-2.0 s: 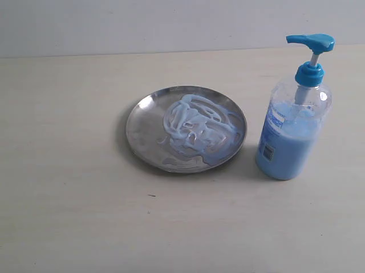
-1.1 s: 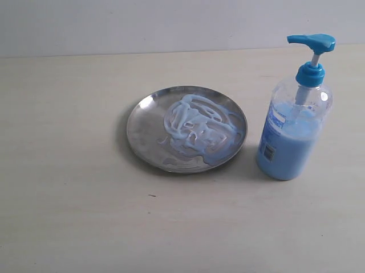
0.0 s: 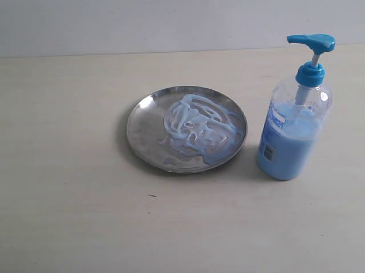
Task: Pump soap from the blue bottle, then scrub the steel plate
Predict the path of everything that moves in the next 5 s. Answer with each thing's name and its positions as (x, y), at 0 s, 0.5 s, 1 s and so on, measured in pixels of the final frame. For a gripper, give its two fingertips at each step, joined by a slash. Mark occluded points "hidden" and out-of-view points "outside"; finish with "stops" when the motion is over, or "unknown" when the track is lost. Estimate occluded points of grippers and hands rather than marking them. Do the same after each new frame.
blue soap pump bottle: (294, 118) (294, 118) (294, 118) (294, 118) (294, 118) (294, 118) (294, 118) (294, 118) (293, 117) (292, 114) (291, 111)
robot's right gripper: outside outside outside outside (359, 126)/outside (319, 136)/(364, 130) (284, 136)/(327, 128) (294, 139)/(339, 136) (281, 136)/(333, 129) (266, 126)/(319, 120) (261, 118)/(311, 114)

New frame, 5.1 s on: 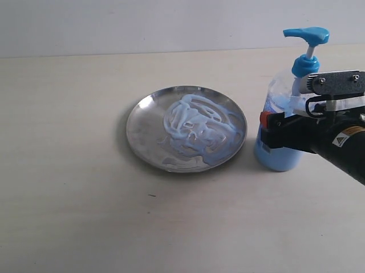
blue soap pump bottle: (291, 110) (291, 105) (290, 103) (282, 98) (274, 93) (270, 92) (267, 90) stops
robot's left gripper: outside outside outside outside outside outside (55, 5)/(55, 5) outside outside outside outside
robot's right gripper: (262, 117)/(310, 113) (264, 112)/(312, 108) (262, 109)/(310, 105) (260, 109)/(308, 102) (248, 104)/(293, 92) (246, 105)/(290, 89) (243, 105)/(286, 87) stops

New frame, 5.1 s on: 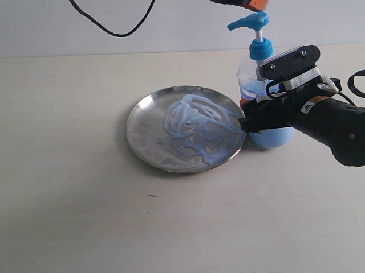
robot's left gripper: outside outside outside (269, 0)/(270, 0) (269, 1)/(269, 1) (270, 5)/(270, 5) (270, 8)/(270, 8) (270, 13)/(271, 13) (270, 18)/(271, 18) (271, 24)/(271, 24) (270, 27)/(271, 27)

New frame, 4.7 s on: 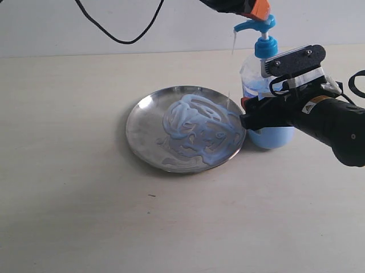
blue soap pump bottle: (268, 90) (268, 90) (269, 91) (270, 91) (270, 91) (269, 91) (268, 90) (271, 89) (274, 89) (278, 83) (281, 83)
robot's left gripper: (270, 26)/(271, 26) (270, 26)/(271, 26) (270, 27)/(270, 27) (271, 30)/(271, 30) (273, 32)/(274, 32) (273, 27)/(274, 27) (256, 4)/(257, 4) outside outside stops
robot's right gripper: (240, 103)/(284, 88) (241, 103)/(284, 89) (241, 103)/(284, 89) (242, 103)/(285, 89) (242, 102)/(286, 89) (242, 102)/(286, 89) (241, 103)/(284, 89) (245, 101)/(290, 91) (248, 99)/(293, 90) (251, 93)/(297, 86) (258, 92)/(303, 88)

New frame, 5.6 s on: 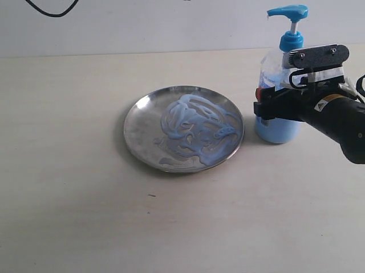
robot's left gripper: outside outside outside outside (189, 19)/(190, 19) (195, 75)/(195, 75) (217, 107)/(217, 108) (229, 117)/(229, 117) (238, 127)/(238, 127) (244, 122)/(244, 122) (237, 129)/(237, 129)
robot's right gripper: (257, 93)/(302, 86) (257, 92)/(304, 83) (260, 82)/(314, 75) (266, 78)/(324, 71) (290, 107)/(309, 102) (364, 100)/outside outside outside stops

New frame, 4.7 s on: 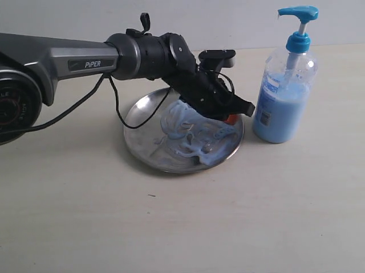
robot's left gripper: (240, 120)/(241, 120) (232, 130)/(233, 130) (221, 138)/(221, 139) (231, 126)/(231, 126) (236, 128)/(236, 128) (222, 141)/(223, 141) (229, 128)/(229, 128) (222, 141)/(223, 141) (240, 128)/(240, 128) (226, 130)/(227, 130) (231, 126)/(232, 126)

